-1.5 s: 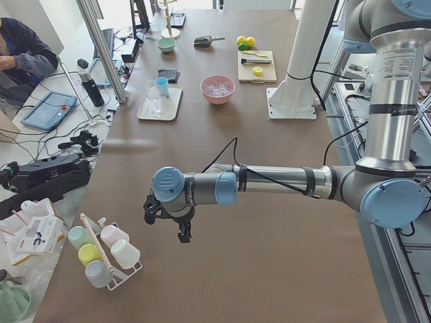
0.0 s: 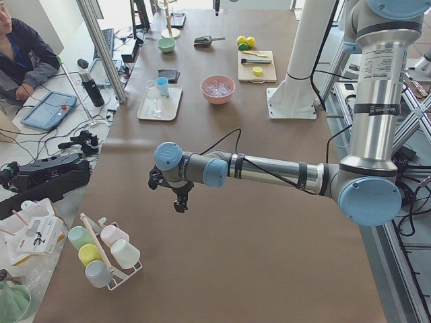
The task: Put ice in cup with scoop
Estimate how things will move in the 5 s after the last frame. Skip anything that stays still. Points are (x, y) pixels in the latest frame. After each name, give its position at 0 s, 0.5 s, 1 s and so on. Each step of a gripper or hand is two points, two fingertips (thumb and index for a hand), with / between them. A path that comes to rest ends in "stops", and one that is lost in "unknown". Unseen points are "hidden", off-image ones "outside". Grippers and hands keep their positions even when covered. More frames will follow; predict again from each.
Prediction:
metal scoop: (205, 41) (205, 41) (205, 41) (205, 41) (205, 41) (205, 41) (205, 40) (203, 32) (201, 25) (194, 26) (196, 30)
person's hand: (20, 91)/(18, 98) (20, 91)/(18, 98) (20, 91)/(18, 98) (20, 91)/(18, 98) (20, 91)/(18, 98) (20, 91)/(18, 98) (20, 91)/(18, 98) (20, 91)/(18, 98) (19, 89)/(17, 96) (7, 69)/(6, 75) outside
robot's left gripper: (185, 210)/(191, 189) (179, 186)/(189, 168) (186, 162)/(198, 147) (193, 140)/(206, 128) (200, 125)/(215, 116) (202, 121)/(218, 117) (204, 114)/(219, 112) (206, 111)/(221, 112) (208, 107)/(223, 108) stops
robot's right gripper: (219, 18)/(219, 14) (213, 31)/(214, 27) (211, 39)/(213, 35) (217, 46)/(218, 40) (221, 48)/(222, 42) (222, 47)/(223, 42) (221, 48)/(222, 44) (221, 43)/(221, 41) (218, 31)/(218, 29) (211, 29)/(210, 28) (211, 35)/(209, 34)

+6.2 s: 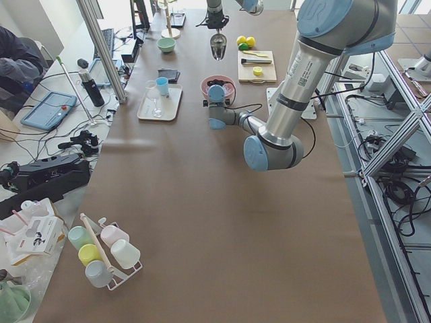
metal scoop: (218, 45) (216, 52) (216, 58) (216, 64) (216, 68) (215, 71) (213, 74) (212, 76) (212, 76) stops
clear ice cubes: hidden hidden hidden hidden hidden hidden hidden (205, 88) (204, 87) (201, 91) (199, 98)
robot's right gripper: (223, 32)/(220, 32) (217, 35)/(214, 36) (218, 41)/(215, 42) (219, 46)/(216, 47) (218, 49)/(214, 50) (217, 53)/(213, 54) (216, 57)/(213, 57) (217, 61)/(214, 61) (218, 63)/(215, 63) (218, 65)/(215, 64) (217, 69)/(214, 68)

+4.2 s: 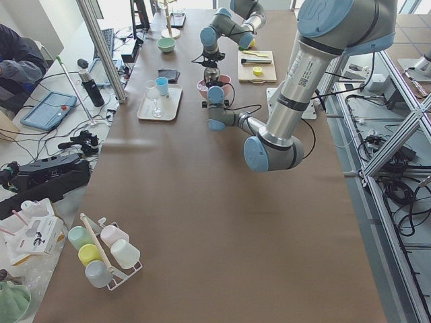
metal scoop: (211, 76) (210, 77) (208, 77) (208, 77) (204, 70) (197, 58) (189, 48) (177, 50) (170, 51) (171, 54) (171, 56)
clear ice cubes: (203, 87) (200, 94) (198, 102) (197, 104) (197, 104) (197, 104) (197, 104) hidden hidden hidden hidden
robot's left gripper: (207, 107)/(222, 106) (207, 107)/(222, 107) (207, 107)/(222, 107) (207, 108)/(222, 107) (207, 108)/(222, 107) (206, 108)/(221, 107) (200, 108)/(215, 107) (189, 114)/(204, 110) (175, 134)/(190, 127) (174, 167)/(187, 154) (182, 207)/(191, 188)
robot's right gripper: (218, 64)/(215, 63) (218, 67)/(215, 66) (216, 70)/(213, 69) (217, 72)/(214, 71) (220, 69)/(217, 67) (213, 58)/(210, 57) (203, 51)/(200, 50) (198, 50)/(196, 49) (189, 52)/(188, 50) (186, 50)/(184, 49) (189, 49)/(187, 48)

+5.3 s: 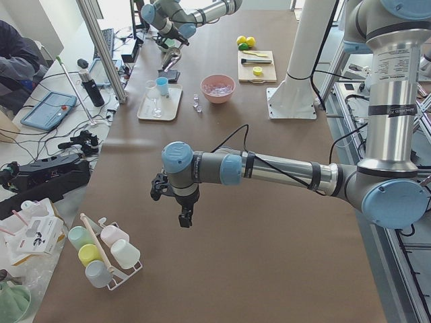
metal scoop: (172, 58) (172, 58) (174, 52) (175, 43) (177, 33) (184, 31) (192, 32) (200, 32) (202, 36) (203, 41) (203, 41)
person's hand: outside outside outside outside (26, 64)/(23, 71) (28, 66)/(26, 72) (32, 68)/(30, 73) (35, 70)/(34, 75) stops
robot's left gripper: (189, 223)/(195, 201) (195, 236)/(198, 211) (196, 240)/(198, 216) (196, 243)/(198, 218) stops
robot's right gripper: (190, 48)/(188, 47) (189, 48)/(187, 47) (188, 47)/(186, 46) (189, 43)/(186, 42) (192, 30)/(190, 28) (206, 28)/(205, 26) (218, 29)/(217, 28) (219, 38)/(219, 37) (219, 46)/(219, 44) (219, 48)/(219, 46) (214, 44)/(214, 40)

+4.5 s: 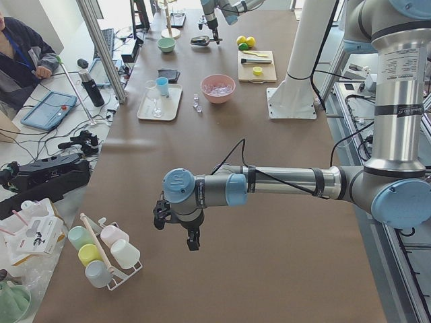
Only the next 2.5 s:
robot's right gripper: (219, 48)/(219, 46) (214, 45)/(214, 40) (207, 25)/(209, 21) (210, 7)/(211, 2) (217, 4)/outside (217, 5)/outside

